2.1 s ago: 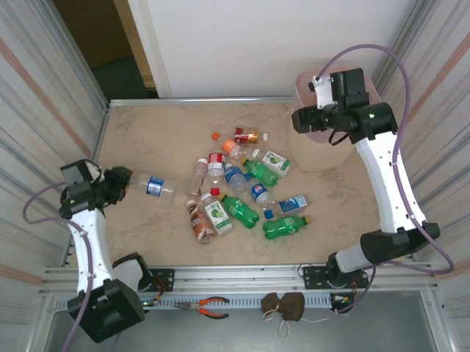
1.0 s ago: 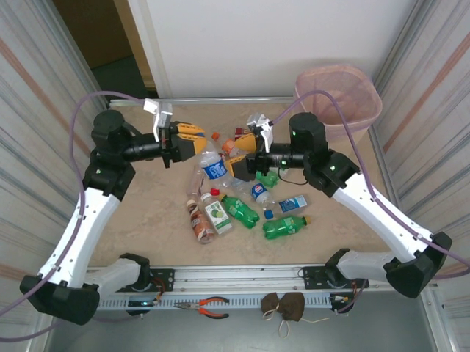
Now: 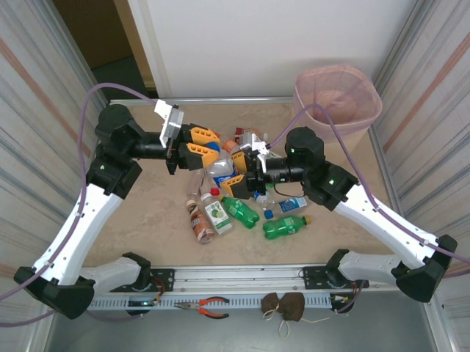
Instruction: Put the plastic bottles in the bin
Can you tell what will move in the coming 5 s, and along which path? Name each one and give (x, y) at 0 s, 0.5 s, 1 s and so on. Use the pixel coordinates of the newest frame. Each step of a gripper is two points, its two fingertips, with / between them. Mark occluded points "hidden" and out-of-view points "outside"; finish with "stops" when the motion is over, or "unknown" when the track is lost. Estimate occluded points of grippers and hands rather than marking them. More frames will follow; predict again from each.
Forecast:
clear bottle with blue cap and label: (222, 168) (243, 145) (264, 123) (288, 111) (315, 105) (333, 106) (327, 120) hidden hidden (328, 128) hidden
robot's left gripper: (219, 143)/(218, 153) (219, 137)/(217, 155) (200, 131)/(206, 153) (200, 132)/(207, 151) (199, 135)/(207, 153) (200, 138)/(208, 155) (202, 141)/(210, 156) (201, 140)/(210, 156) (200, 140)/(209, 154) (196, 142)/(207, 151) (182, 166)/(196, 163)
robot's right gripper: (221, 182)/(223, 167) (221, 180)/(223, 167) (240, 153)/(246, 142) (306, 92)/(317, 91) (335, 87)/(348, 87) (330, 117)/(342, 116) (320, 140)/(331, 138) (317, 140)/(332, 138) (320, 126)/(339, 122) (325, 106)/(347, 103) (318, 109)/(342, 107)

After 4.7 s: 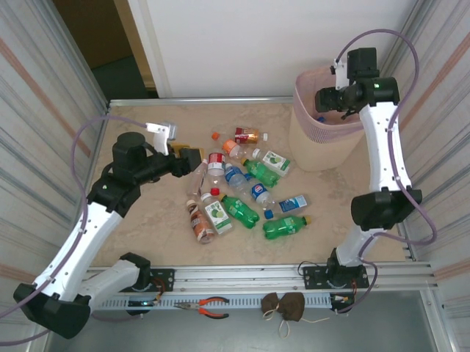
brown-label bottle: (200, 223) (200, 223) (200, 223) (200, 223) (198, 221) (195, 212) (201, 183) (206, 159) stops
robot's left gripper: (190, 149)/(203, 152) (183, 188)/(197, 183) (186, 213)/(200, 206) (188, 216)/(200, 209) (190, 216)/(198, 211) (186, 199)/(193, 195) (196, 159)/(202, 161) (205, 136)/(208, 143) stops
robot's right gripper: (323, 103)/(346, 101) (316, 120)/(339, 118) (314, 130)/(337, 128) (313, 130)/(335, 128) (312, 130)/(335, 128) (305, 131)/(328, 127) (269, 146)/(284, 136) (226, 165)/(237, 145) (206, 172)/(213, 152) (203, 171)/(208, 155) (203, 169)/(208, 155)

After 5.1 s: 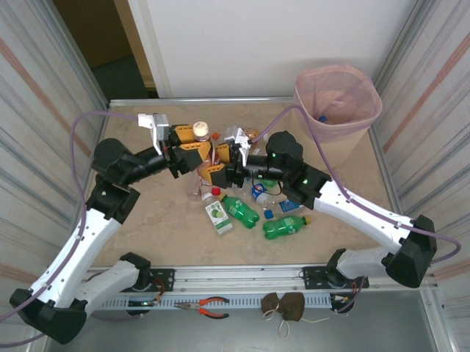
brown-label bottle: (206, 157) (237, 129) (311, 87) (335, 87) (335, 102) (328, 115) (327, 117) stops
robot's left gripper: (203, 131)/(209, 144) (199, 132)/(206, 146) (198, 131)/(206, 145) (198, 133)/(206, 147) (196, 140)/(205, 153) (195, 142)/(205, 153) (194, 141)/(204, 153) (196, 142)/(206, 151) (194, 152)/(207, 155) (192, 172)/(204, 175) (192, 176)/(204, 180)
robot's right gripper: (203, 168)/(209, 155) (229, 140)/(238, 131) (308, 92)/(321, 94) (331, 82)/(340, 93) (335, 99)/(341, 112) (329, 118)/(333, 129) (329, 115)/(335, 135) (331, 107)/(340, 124) (323, 97)/(339, 108) (328, 103)/(345, 112) (329, 106)/(346, 115)

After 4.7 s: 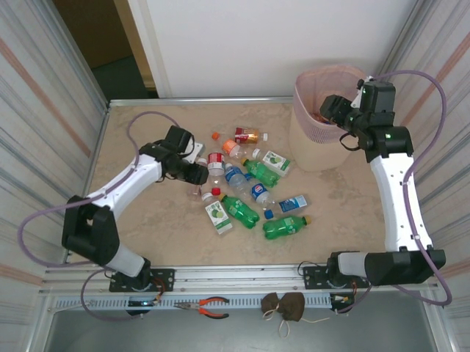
clear bottle with purple grape label: (198, 178) (199, 177) (200, 177) (198, 179) (196, 180) (194, 178) (201, 160) (216, 140) (227, 133) (225, 134) (229, 132)
robot's left gripper: (191, 175)/(204, 179) (192, 175)/(204, 179) (190, 178)/(203, 183) (186, 178)/(206, 183) (187, 184)/(206, 188) (185, 189)/(201, 193) (192, 165)/(207, 169) (216, 145)/(224, 156) (227, 142)/(235, 156) (219, 142)/(231, 154) (217, 139)/(232, 155)
robot's right gripper: (329, 105)/(346, 114) (329, 105)/(346, 114) (329, 104)/(346, 113) (329, 104)/(346, 113) (328, 104)/(345, 113) (325, 104)/(342, 113) (315, 99)/(330, 106) (273, 108)/(285, 107) (226, 129)/(243, 123) (226, 133)/(239, 133) (230, 132)/(239, 133)

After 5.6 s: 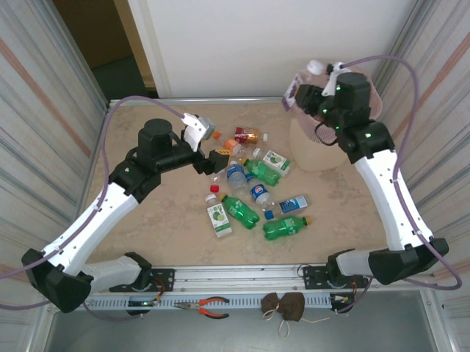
clear bottle with purple grape label: (302, 88) (331, 80) (326, 101) (324, 111) (323, 116) (323, 117) (328, 122) stops
robot's left gripper: (216, 135)/(231, 153) (214, 136)/(229, 154) (215, 137)/(230, 154) (215, 141)/(231, 158) (216, 144)/(231, 160) (216, 144)/(231, 160) (215, 145)/(231, 160) (205, 163)/(223, 168) (203, 197)/(220, 195) (198, 200)/(212, 195) (203, 201)/(216, 196)
robot's right gripper: (302, 89)/(312, 92) (338, 76)/(348, 78) (324, 104)/(333, 105) (308, 124)/(315, 124) (305, 131)/(312, 131) (305, 132)/(318, 134) (317, 112)/(333, 114) (330, 103)/(348, 106) (333, 105)/(352, 108) (331, 109)/(349, 112) (330, 109)/(349, 112)

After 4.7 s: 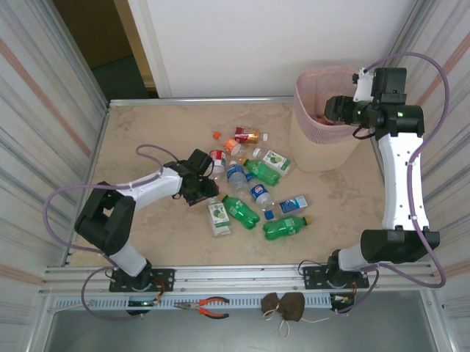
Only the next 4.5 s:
clear bottle with white and green lime label: (218, 215) (215, 219) (214, 219) (209, 216) (206, 195) (209, 180) (213, 167) (227, 150) (258, 127) (288, 104)
robot's left gripper: (200, 200)/(214, 195) (204, 201)/(216, 196) (203, 203)/(214, 198) (201, 200)/(210, 197) (197, 171)/(206, 171) (215, 142)/(220, 148) (215, 135)/(220, 141) (212, 132)/(218, 138) (206, 128)/(219, 139) (202, 128)/(215, 140)
robot's right gripper: (330, 109)/(349, 112) (330, 109)/(348, 112) (330, 109)/(348, 111) (328, 108)/(346, 111) (301, 118)/(316, 117) (250, 150)/(260, 137) (216, 166)/(229, 149) (214, 160)/(222, 151) (218, 157)/(225, 150) (275, 111)/(284, 109)

